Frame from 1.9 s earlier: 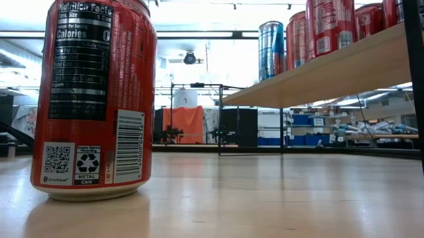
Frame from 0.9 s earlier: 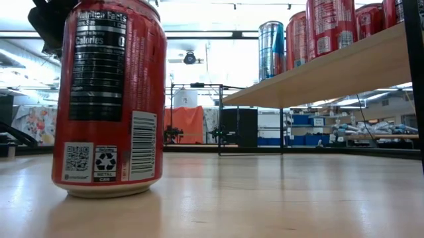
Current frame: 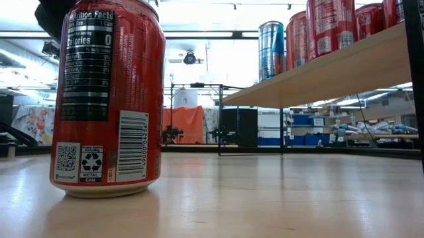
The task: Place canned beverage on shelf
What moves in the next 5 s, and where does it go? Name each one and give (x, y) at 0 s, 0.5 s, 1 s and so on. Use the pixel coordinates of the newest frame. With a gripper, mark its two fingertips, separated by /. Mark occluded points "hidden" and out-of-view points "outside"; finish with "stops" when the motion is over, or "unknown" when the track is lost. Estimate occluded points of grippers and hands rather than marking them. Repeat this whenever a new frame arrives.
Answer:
red soda can: (108, 95) (120, 97) (156, 101) (193, 104) (216, 107) (240, 108) (253, 108) stops
robot's left gripper: (104, 65)/outside (105, 99)/(69, 71) (130, 99)/(130, 80) (138, 97)/(136, 67) (167, 95)/(181, 68) (186, 107)/(207, 80) (160, 98)/(170, 70) (141, 61)/(144, 10) outside outside outside
robot's right gripper: outside outside outside outside outside outside outside outside outside/(234, 1) outside/(229, 29) (253, 65)/(234, 80)

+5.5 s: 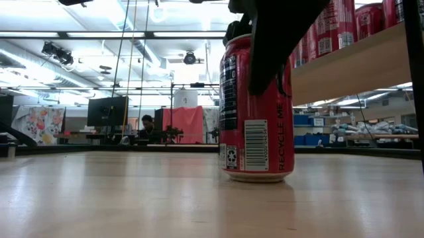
red soda can: (257, 108) (291, 35) (308, 0) (361, 2) (384, 7) stops
robot's right gripper: (258, 85)/(242, 94) outside/(259, 13) outside outside outside outside outside outside outside outside outside

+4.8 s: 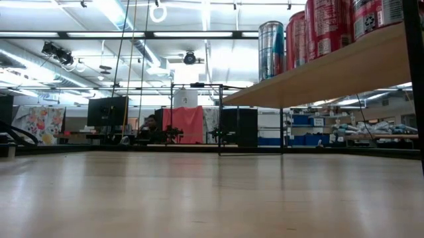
silver Diet Coke can: hidden hidden hidden hidden hidden hidden hidden (44, 106) (128, 114) (162, 114) (169, 113)
robot's left gripper: outside outside outside outside outside outside outside (72, 117)/(39, 101) (137, 120)/(122, 111) (182, 113)/(163, 108) (181, 114)/(165, 107)

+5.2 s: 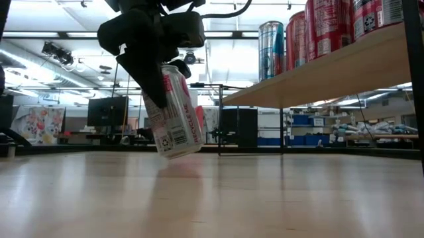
silver Diet Coke can: (172, 112) (176, 117) (179, 121) (180, 122) stops
robot's left gripper: (181, 114)/(165, 107) (179, 114)/(168, 109) (172, 116)/(162, 111) (137, 122)/(132, 119) (163, 112)/(165, 108) (160, 112)/(165, 113) (138, 113)/(140, 120) (129, 115)/(128, 121) (156, 108)/(159, 105) (154, 110)/(164, 99) (160, 120)/(172, 119)

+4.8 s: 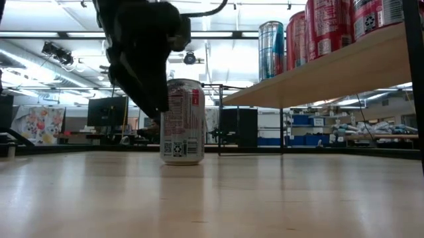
silver Diet Coke can: (182, 122) (184, 122) (185, 123) (185, 123) (185, 123) (185, 123) (185, 123) (185, 123) (189, 123) (192, 124) (195, 124)
robot's left gripper: (156, 119)/(166, 114) (162, 118)/(175, 119) (136, 128)/(132, 124) (104, 154)/(95, 158) (134, 120)/(137, 111) (148, 111)/(156, 99) (164, 108)/(173, 90) (164, 114)/(174, 97) (169, 109)/(179, 93) (166, 115)/(178, 101) (167, 119)/(180, 108)

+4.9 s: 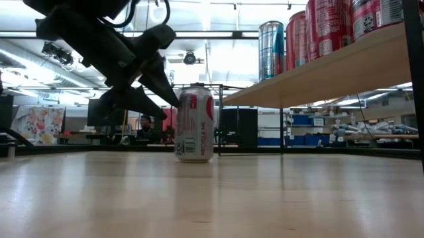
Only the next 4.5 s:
silver Diet Coke can: (194, 124) (195, 124) (195, 124) (195, 124) (195, 124) (195, 124) (195, 124) (196, 124) (195, 119) (189, 104)
robot's left gripper: (168, 118)/(180, 106) (166, 97)/(176, 83) outside outside (116, 25)/outside (114, 68)/(121, 52) (112, 83)/(119, 72) (115, 86)/(123, 76) stops
robot's right gripper: outside outside outside outside outside (180, 29)/(184, 47) (181, 71)/(185, 78) (200, 96)/(196, 100) (195, 97)/(193, 100) (187, 75)/(187, 81)

